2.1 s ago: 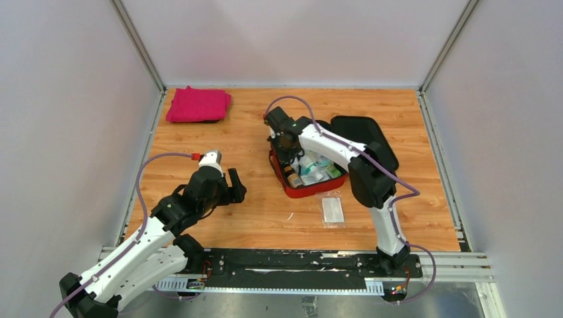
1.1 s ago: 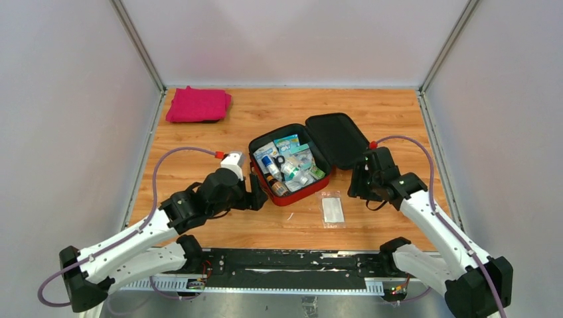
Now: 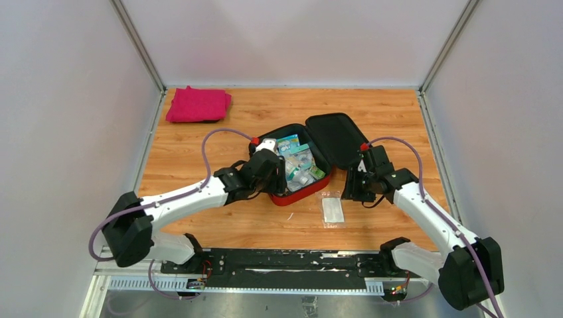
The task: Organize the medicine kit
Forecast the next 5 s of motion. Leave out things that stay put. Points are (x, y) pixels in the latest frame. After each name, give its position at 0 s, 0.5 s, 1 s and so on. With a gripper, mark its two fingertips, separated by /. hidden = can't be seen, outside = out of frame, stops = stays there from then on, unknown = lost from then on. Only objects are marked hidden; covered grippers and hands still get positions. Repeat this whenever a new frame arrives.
red first-aid case: (308, 158) (301, 163) (288, 168) (280, 171) stops
clear packet of white gauze: (333, 210) (333, 210) (333, 210) (333, 210) (333, 210) (331, 212) (332, 215) (333, 217) (332, 224) stops
robot's left gripper: (271, 182)/(286, 184) (258, 175)/(274, 176) (228, 179)/(244, 180) (228, 168)/(249, 169) (230, 162)/(250, 163) (238, 174)/(257, 174) (269, 193)/(287, 197) (288, 200)/(305, 206) (307, 214)/(320, 219) (313, 220)/(322, 223) (318, 220)/(323, 222)
robot's right gripper: (343, 197)/(353, 198) (343, 198)/(353, 200) (343, 199)/(353, 200) (341, 201)/(352, 202) (336, 197)/(346, 198) (336, 196)/(336, 196) (342, 199)/(342, 199) (341, 200)/(341, 200) (343, 210)/(343, 210) (341, 211)/(341, 211) (340, 214)/(343, 215)

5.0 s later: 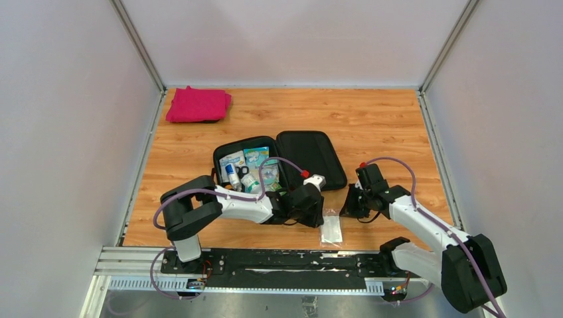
red first-aid case: (280, 171) (280, 171) (280, 171) (280, 171) (280, 171) (280, 171) (279, 170) (268, 170) (260, 171) stops
clear packet of white gauze: (331, 228) (332, 228) (331, 229) (338, 219) (352, 200) (359, 184) (354, 172) (351, 172) (349, 173) (351, 177) (376, 171)
robot's left gripper: (317, 220)/(323, 222) (320, 220)/(323, 221) (322, 220)/(324, 221) (311, 208)/(323, 213) (282, 178)/(299, 181) (267, 193)/(282, 197) (268, 205)/(280, 208) (250, 199)/(264, 197) (225, 196)/(244, 193) (256, 180)/(276, 187) (289, 176)/(307, 186)
robot's right gripper: (340, 214)/(342, 214) (338, 220)/(349, 224) (334, 223)/(337, 225) (343, 214)/(343, 214) (361, 193)/(361, 193) (369, 176)/(369, 176) (363, 165)/(363, 165) (359, 163)/(359, 163) (356, 165)/(356, 165) (356, 172)/(356, 172) (382, 173)/(382, 173)

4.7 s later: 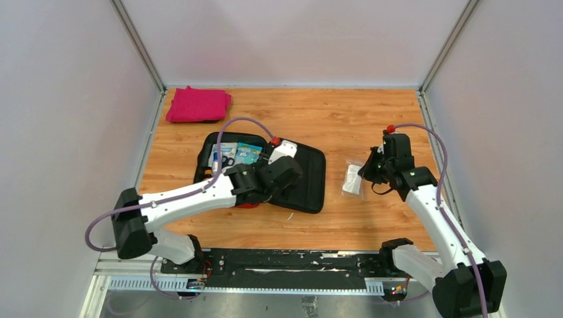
clear packet of white gauze: (353, 179) (388, 167) (396, 171) (403, 175) (405, 177) (404, 175) (411, 168) (398, 159) (367, 156) (336, 153) (327, 157)
robot's left gripper: (265, 178)/(285, 186) (297, 176)/(314, 186) (302, 173)/(315, 183) (304, 174)/(314, 183) (303, 174)/(311, 182) (306, 176)/(307, 177) (305, 171)/(306, 171) (298, 160)/(298, 160) stops
robot's right gripper: (360, 172)/(360, 172) (399, 163)/(399, 163) (423, 171)/(423, 171) (423, 173)/(423, 173) (417, 172)/(417, 172) (412, 172)/(412, 172) (424, 169)/(424, 169) (399, 150)/(399, 150) (371, 140)/(371, 140) (342, 145)/(342, 145) (333, 149)/(333, 149)

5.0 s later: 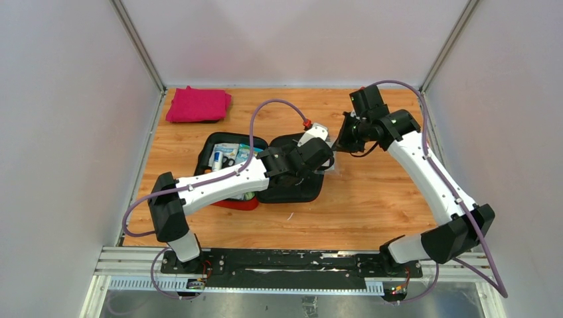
red first-aid case: (259, 170) (259, 170) (259, 170) (259, 170) (259, 170) (259, 170) (259, 170) (259, 170) (258, 168) (255, 167) (244, 164)
clear packet of white gauze: (327, 157) (321, 162) (317, 165) (315, 166) (314, 167) hidden hidden hidden hidden hidden hidden
robot's left gripper: (300, 162)/(300, 162) (300, 163)/(300, 163) (300, 163)/(300, 163) (300, 163)/(300, 163) (300, 163)/(300, 163) (300, 164)/(300, 164) (300, 163)/(300, 163) (300, 163)/(300, 163) (297, 161)/(297, 161) (287, 154)/(287, 154) (262, 145)/(275, 148)
robot's right gripper: (333, 148)/(333, 148) (325, 152)/(327, 153) (324, 153)/(327, 154) (321, 158)/(322, 158) (314, 162)/(315, 162) (323, 152)/(324, 153) (318, 154)/(318, 155) (303, 159)/(303, 159) (323, 143)/(324, 143) (328, 155)/(329, 156) (277, 146)/(277, 146)

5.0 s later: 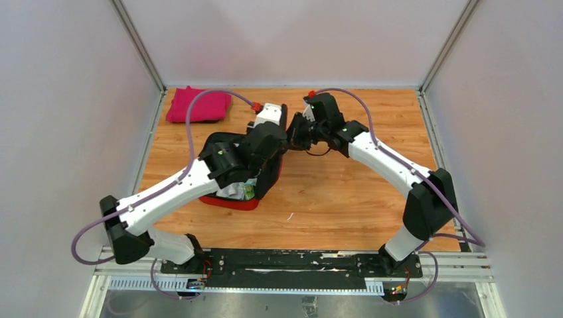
red first-aid case: (243, 163) (232, 169) (230, 170) (230, 170) (232, 170) (245, 171) (264, 169) (274, 168) stops
robot's left gripper: (261, 144)/(274, 147) (182, 141)/(209, 137) (205, 149)/(234, 149) (188, 162)/(211, 150) (201, 173)/(219, 160) (214, 179)/(230, 166) (236, 168)/(252, 162) (240, 161)/(258, 157) stops
robot's right gripper: (276, 145)/(277, 146) (242, 152)/(242, 152) (265, 156)/(266, 156) (309, 165)/(326, 168) (313, 176)/(329, 177) (316, 176)/(331, 174) (307, 183)/(319, 177) (302, 185)/(311, 180) (302, 187)/(307, 184) (300, 188)/(302, 186) (301, 193)/(304, 191)

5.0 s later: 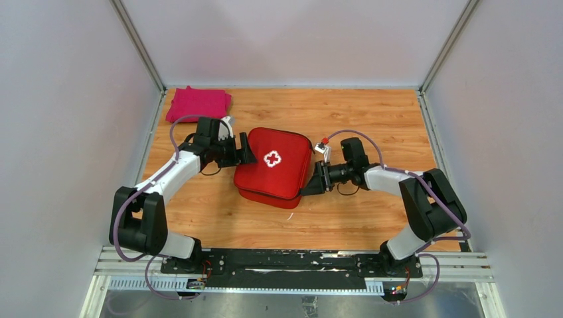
red first-aid case: (274, 168) (272, 168) (271, 168) (271, 167) (275, 167) (281, 169) (284, 169) (288, 166) stops
robot's left gripper: (239, 164)/(257, 161) (239, 164)/(257, 161) (239, 163)/(257, 160) (239, 163)/(257, 160) (239, 165)/(257, 162) (237, 178)/(256, 176) (247, 181)/(268, 191) (258, 163)/(280, 180) (277, 167)/(288, 194) (281, 176)/(288, 200) (281, 176)/(287, 196)
robot's right gripper: (301, 193)/(304, 191) (299, 193)/(302, 191) (298, 193)/(299, 193) (300, 192)/(300, 192) (303, 192)/(303, 192) (320, 190)/(320, 190) (323, 190)/(323, 190) (328, 181)/(328, 181) stops

